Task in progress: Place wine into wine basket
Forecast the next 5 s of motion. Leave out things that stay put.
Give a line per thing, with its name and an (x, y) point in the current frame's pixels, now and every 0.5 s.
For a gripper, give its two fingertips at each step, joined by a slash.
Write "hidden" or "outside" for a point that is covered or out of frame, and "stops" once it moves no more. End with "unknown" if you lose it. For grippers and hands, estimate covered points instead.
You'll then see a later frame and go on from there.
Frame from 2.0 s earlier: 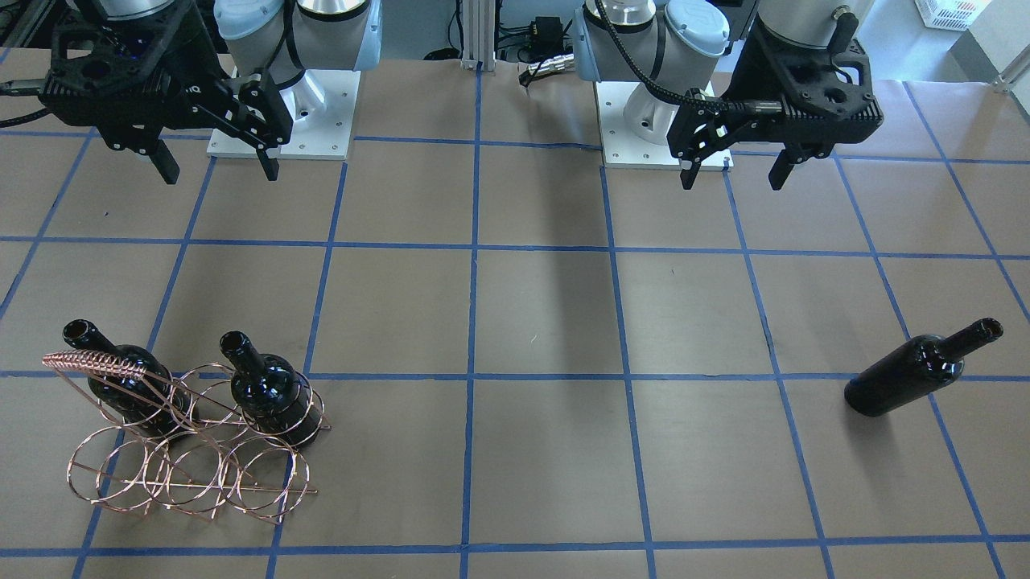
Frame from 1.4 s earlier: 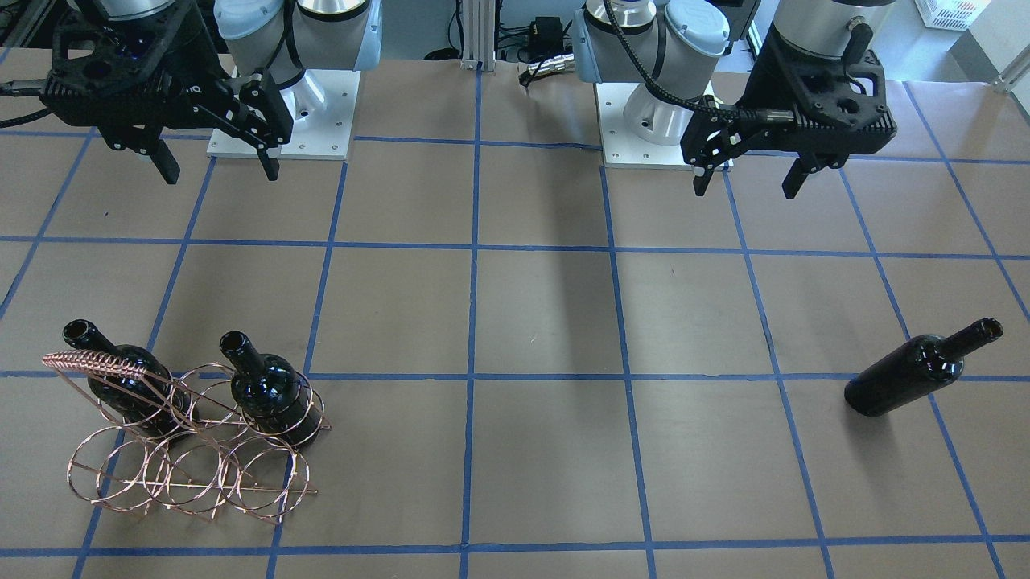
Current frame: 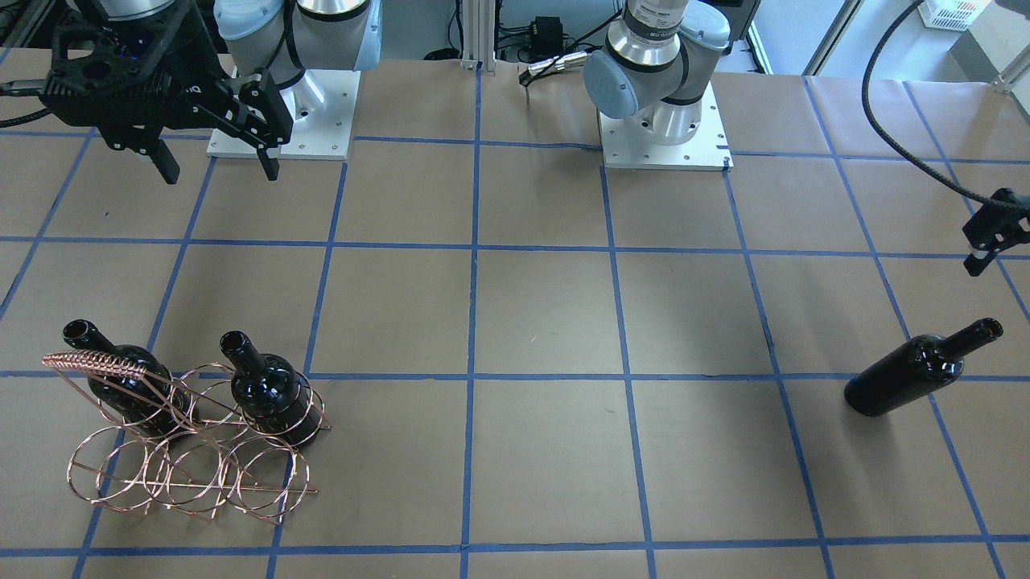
dark wine bottle: (916, 370) (916, 370) (916, 370) (913, 368) (908, 363) (903, 359) (784, 319) (661, 278) (581, 244) (563, 227) (556, 229)
robot's left gripper: outside/(971, 272) outside/(960, 319) (1003, 352)/(937, 342) (990, 355)/(933, 346) (972, 354)/(948, 350) (957, 341)/(932, 336) (829, 312)/(802, 306) (680, 260)/(655, 256) (586, 220)/(563, 216) (576, 212)/(555, 208) (570, 213)/(549, 209)

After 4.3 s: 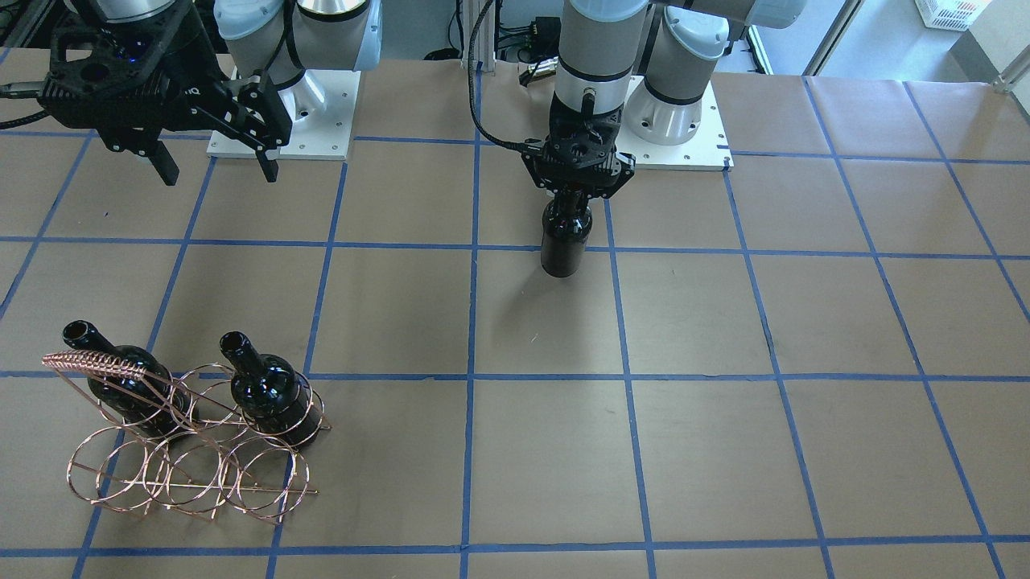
robot's left gripper: (580, 213)/(558, 209) (570, 211)/(549, 207) (569, 219)/(548, 215) (569, 224)/(547, 220) (568, 226)/(546, 222) (569, 227)/(547, 223) (571, 225)/(549, 222) (572, 225)/(550, 221) (581, 225)/(541, 219) (591, 226)/(539, 218) (668, 211)/(596, 207)

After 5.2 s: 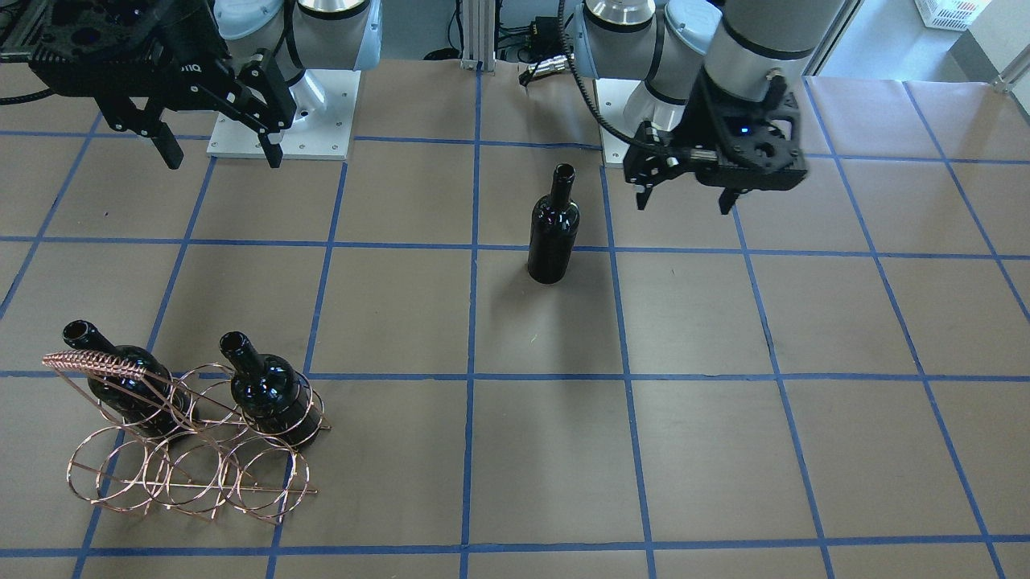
dark wine bottle: (554, 232) (554, 232) (554, 232) (554, 232) (554, 232) (554, 231) (555, 231) (557, 230) (533, 221) (465, 218) (376, 223)
robot's left gripper: (716, 209)/(641, 206) (871, 190)/(795, 189) (928, 178)/(854, 182) (939, 166)/(862, 172) (930, 163)/(854, 168) (930, 162)/(853, 166) (930, 162)/(853, 166) (926, 161)/(849, 165) (904, 160)/(824, 161) (868, 157)/(789, 159) (760, 153)/(681, 159)
robot's right gripper: (273, 164)/(179, 164) (384, 167)/(297, 162) (539, 181)/(463, 172) (597, 183)/(531, 174) (591, 192)/(529, 185) (588, 195)/(533, 190) (572, 197)/(547, 195) (571, 196)/(550, 193) (564, 185)/(541, 182) (464, 177)/(439, 171) (331, 176)/(303, 168)

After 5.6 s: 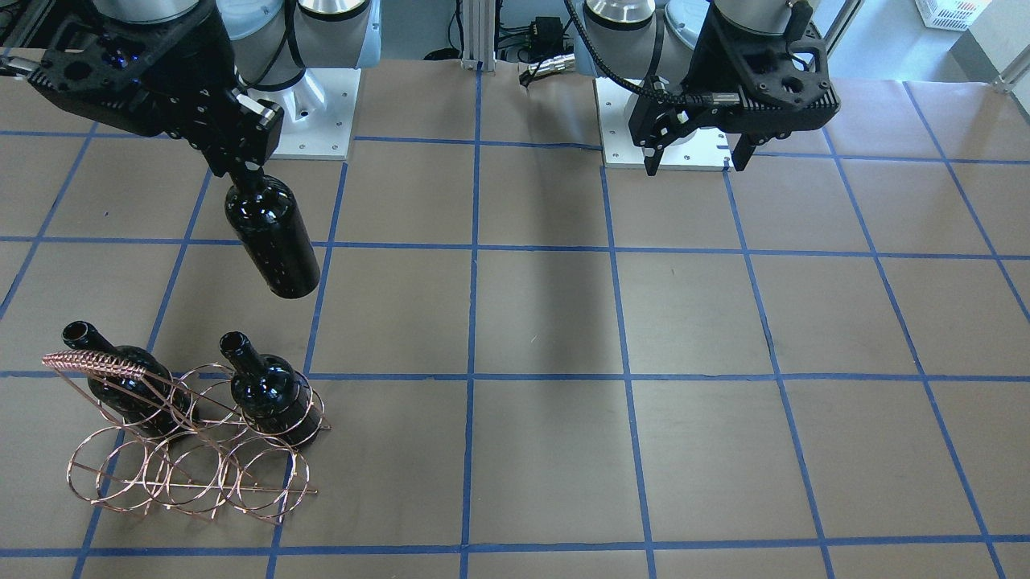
dark wine bottle: (269, 228) (200, 272) (167, 312) (159, 345) (159, 356) (162, 364) (169, 368) (178, 376) (184, 382) (189, 387) (193, 391)
robot's right gripper: (252, 181)/(224, 171) (149, 208)/(119, 199) (126, 274)/(96, 265) (110, 313)/(80, 304) (106, 327)/(76, 318) (106, 335)/(76, 326) (114, 337)/(84, 329) (133, 351)/(105, 343) (152, 371)/(125, 364) (160, 377)/(133, 370) (172, 377)/(126, 365)

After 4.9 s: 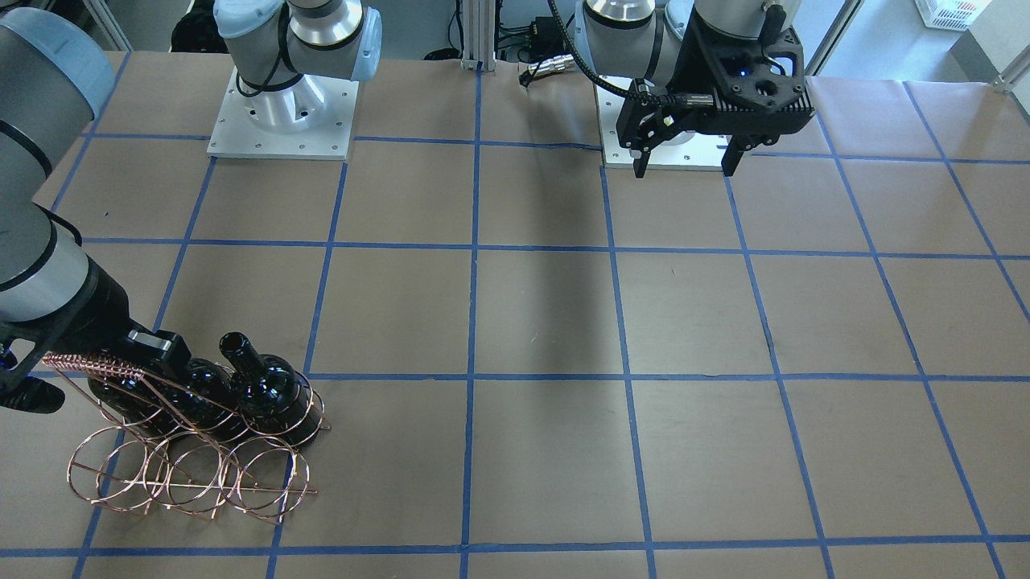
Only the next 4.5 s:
robot's right gripper: (166, 377)/(132, 368) (189, 368)/(111, 351) (256, 253)/(166, 244) (361, 151)/(270, 153) (353, 150)/(262, 152) (307, 158)/(217, 156) (278, 157)/(183, 151) (280, 178)/(189, 171) (272, 195)/(183, 186) (264, 187)/(173, 177)

